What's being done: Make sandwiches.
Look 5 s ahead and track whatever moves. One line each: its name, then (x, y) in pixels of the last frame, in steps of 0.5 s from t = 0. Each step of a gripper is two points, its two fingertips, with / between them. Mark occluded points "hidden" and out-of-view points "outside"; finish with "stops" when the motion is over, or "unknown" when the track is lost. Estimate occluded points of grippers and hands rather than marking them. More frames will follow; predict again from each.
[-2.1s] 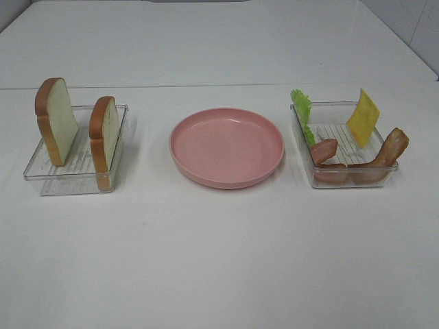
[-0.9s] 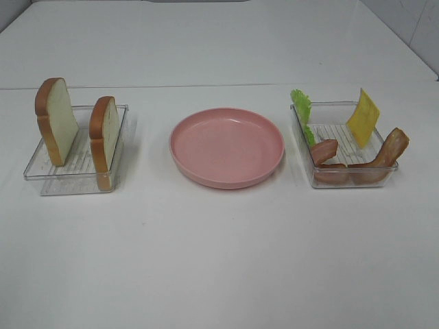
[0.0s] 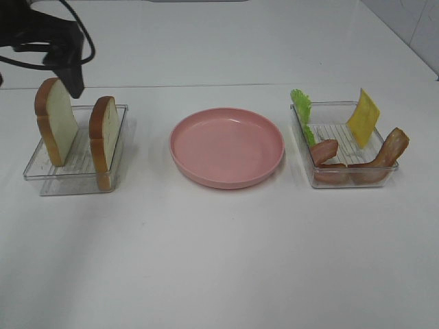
white bread slice: (104, 141) (104, 141) (104, 141) (104, 141) (102, 141) (97, 112) (122, 77) (186, 99) (229, 125) (236, 137) (228, 144)
left gripper: (0, 86)/(77, 97) (53, 108)/(124, 111) (71, 128)/(137, 132) (80, 135)/(127, 140) (91, 131)/(108, 137) (84, 99)/(101, 106) (105, 64)/(123, 69) (169, 91)/(185, 93) (213, 119)/(227, 119) (203, 117)/(230, 117) (165, 100)/(217, 102)

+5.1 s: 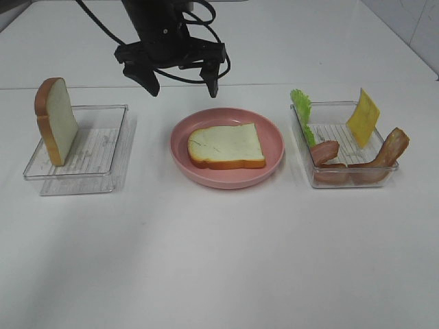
right gripper: outside outside outside outside outside outside outside outside outside (385, 47)/(438, 55) (309, 52)/(372, 60)

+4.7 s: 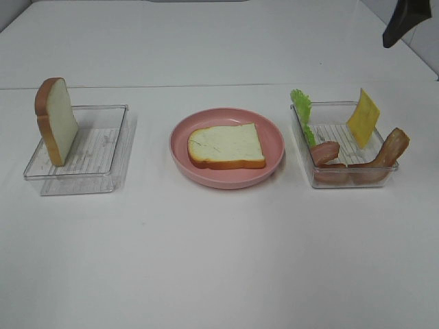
green lettuce leaf: (303, 118) (303, 118) (303, 118) (303, 118) (304, 120) (304, 121) (304, 119) (260, 70) (209, 99) (209, 118) (222, 132)
right gripper: (385, 47)/(438, 55) (295, 64)/(355, 70) (269, 95)/(322, 98) (272, 113)/(318, 114) (283, 114)/(310, 114) (294, 116)/(303, 114) (297, 113)/(303, 111) (263, 55)/(267, 56) (216, 81)/(220, 84) (216, 101)/(221, 104) (228, 117)/(234, 120)

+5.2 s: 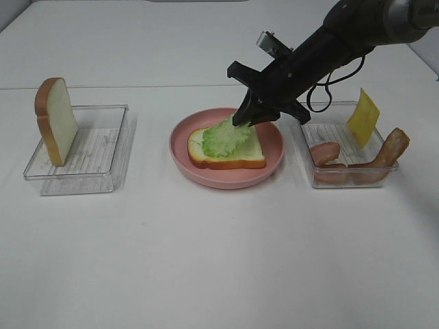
right gripper: (233, 123)/(239, 126) (239, 113)/(278, 128) (280, 95)/(331, 104) (307, 115)/(356, 125) (309, 137)/(356, 146) (299, 149)/(343, 160) (292, 149)/(333, 162) (294, 151)/(325, 161) (300, 153)/(320, 160) (303, 155)/(316, 158) (307, 156)/(315, 158)

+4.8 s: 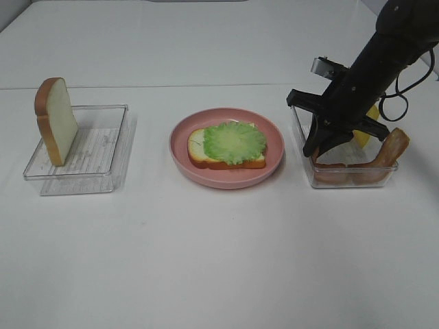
pinkish bacon strip: (324, 165) (324, 165) (324, 165) (323, 161) (299, 128) (226, 99) (190, 110) (208, 129) (223, 139) (226, 141) (226, 142)
right gripper: (306, 156)/(315, 158) (308, 156)/(315, 156) (309, 156)/(315, 156) (307, 146)/(313, 146) (292, 105)/(297, 107) (224, 72)/(229, 76) (188, 86)/(193, 89) (220, 114)/(225, 116) (232, 125)/(254, 132) (250, 118)/(293, 125) (299, 102)/(355, 101)

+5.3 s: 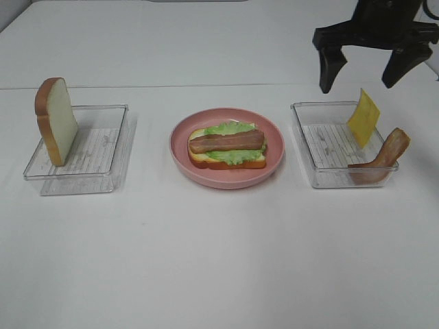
brown bacon strip: (382, 159) (382, 159) (382, 159) (383, 159) (381, 156) (333, 123) (252, 79) (187, 100) (198, 131) (229, 133) (233, 134)
right gripper: (324, 93)/(388, 88) (379, 135)/(437, 143) (367, 144)/(419, 151) (378, 149)/(407, 151) (390, 145)/(401, 145) (340, 106)/(346, 107) (251, 57)/(256, 60) (185, 81)/(190, 83) (202, 117)/(207, 118) (240, 128)/(254, 128) (230, 132)/(268, 130)

